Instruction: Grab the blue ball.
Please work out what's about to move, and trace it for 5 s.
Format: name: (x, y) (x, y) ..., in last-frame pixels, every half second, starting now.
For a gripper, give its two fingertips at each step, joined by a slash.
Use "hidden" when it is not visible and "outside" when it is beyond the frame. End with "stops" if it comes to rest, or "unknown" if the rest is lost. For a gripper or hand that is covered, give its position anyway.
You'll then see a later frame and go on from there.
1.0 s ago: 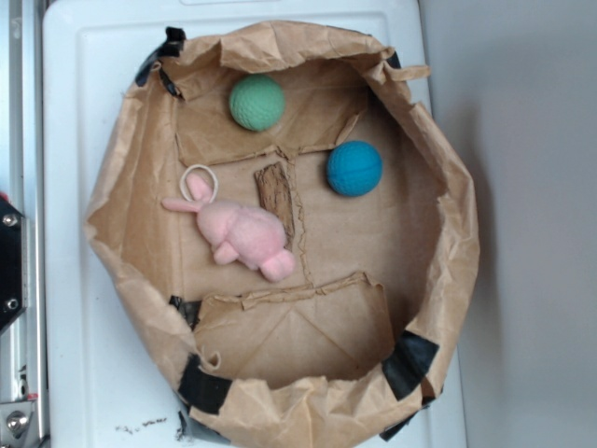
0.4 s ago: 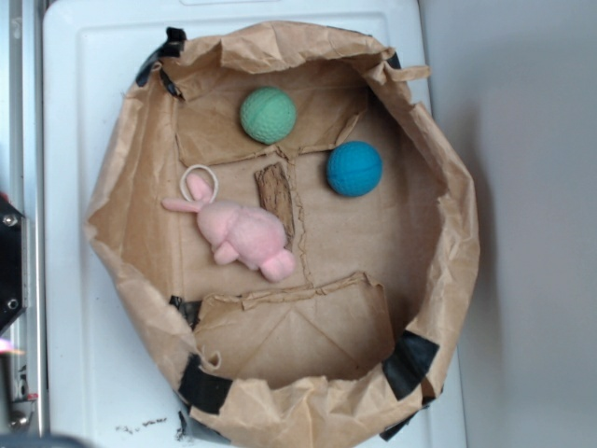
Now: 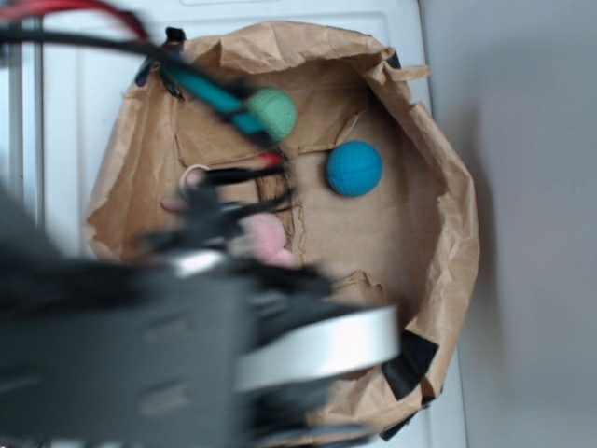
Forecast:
blue ball: (354, 168) (354, 168) (354, 168) hidden hidden hidden hidden hidden (357, 199) (357, 203) (358, 211)
black robot gripper: outside (408, 287)/(384, 147) (422, 257)/(396, 120) (383, 245)/(368, 113) (350, 222)/(341, 106) (360, 226)/(347, 127) (369, 252)/(354, 161) (371, 244)/(359, 161) (367, 230)/(360, 147) (357, 208)/(355, 114) (361, 221)/(356, 128)

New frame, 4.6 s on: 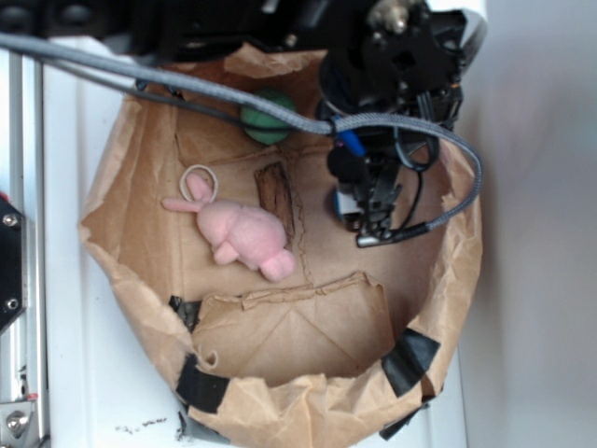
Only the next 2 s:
blue ball: (357, 203) (358, 212) (360, 221) (359, 227) (358, 231)
black robot gripper: (355, 203)/(354, 107) (363, 226)/(357, 133) (370, 248)/(359, 158) (375, 260)/(363, 178) (377, 266)/(368, 194)

